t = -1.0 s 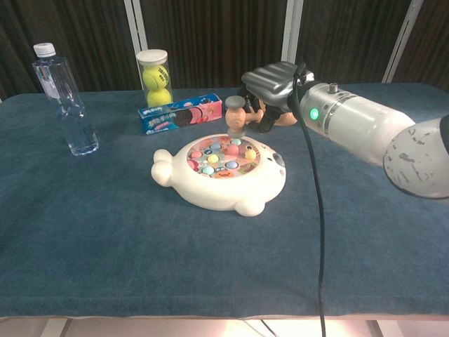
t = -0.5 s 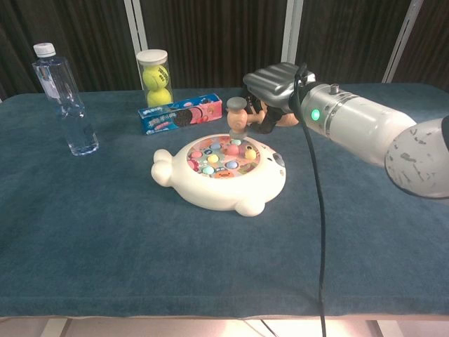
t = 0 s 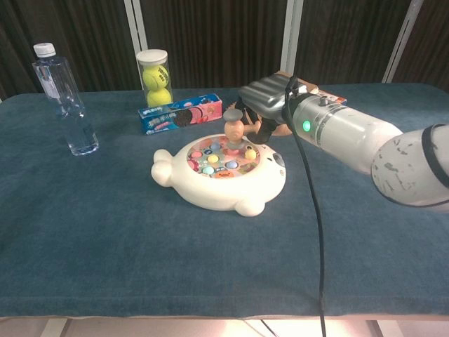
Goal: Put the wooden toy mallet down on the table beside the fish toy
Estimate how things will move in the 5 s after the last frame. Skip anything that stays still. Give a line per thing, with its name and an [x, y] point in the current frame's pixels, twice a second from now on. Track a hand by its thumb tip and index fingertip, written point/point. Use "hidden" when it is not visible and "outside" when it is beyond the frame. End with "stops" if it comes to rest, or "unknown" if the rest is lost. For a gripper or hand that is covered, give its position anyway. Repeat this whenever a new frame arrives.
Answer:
wooden toy mallet: [255, 128] [259, 121] [272, 128] [272, 134] [295, 119] [336, 138] [344, 158] [349, 162] [352, 162] [357, 163] [359, 164]
right robot hand: [248, 136]/[240, 123] [250, 128]/[245, 115] [264, 135]/[256, 122] [265, 141]/[257, 129] [286, 126]/[278, 112] [327, 144]/[321, 131] [337, 164]/[330, 150] [343, 169]/[335, 155] [348, 169]/[339, 154] [353, 170]/[343, 153] [355, 171]/[344, 147]

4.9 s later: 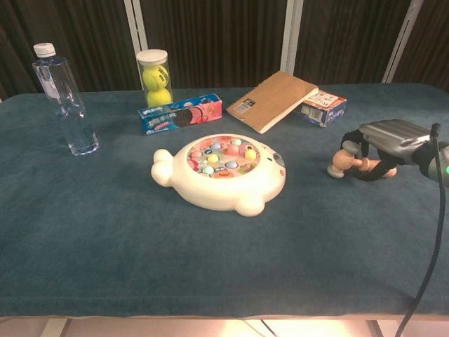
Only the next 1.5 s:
right robot hand: [353, 172]/[342, 150] [366, 166]/[352, 139] [432, 152]/[412, 103] outside

